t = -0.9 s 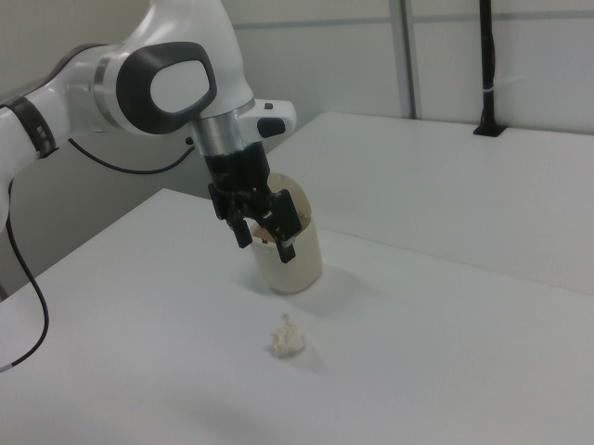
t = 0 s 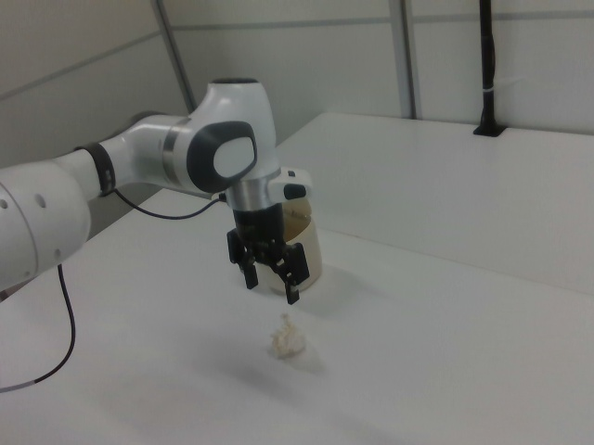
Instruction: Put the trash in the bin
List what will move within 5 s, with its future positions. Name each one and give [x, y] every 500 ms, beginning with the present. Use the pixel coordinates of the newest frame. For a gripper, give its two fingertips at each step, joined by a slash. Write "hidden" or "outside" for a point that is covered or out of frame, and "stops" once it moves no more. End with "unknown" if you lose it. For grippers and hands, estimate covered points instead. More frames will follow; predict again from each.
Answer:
crumpled white tissue: [288, 338] [288, 338] [286, 329] [280, 287] [273, 244] [268, 210] hidden hidden hidden hidden hidden
gripper: [293, 301]/[255, 287] [299, 326]/[267, 313] [302, 337]/[285, 330] [306, 331]/[305, 331] [291, 248]/[290, 248] [278, 201]/[277, 201] [285, 211]/[267, 211] [291, 234]/[257, 232] [261, 252]/[227, 245] [264, 253]/[229, 239] [284, 259]/[250, 243]

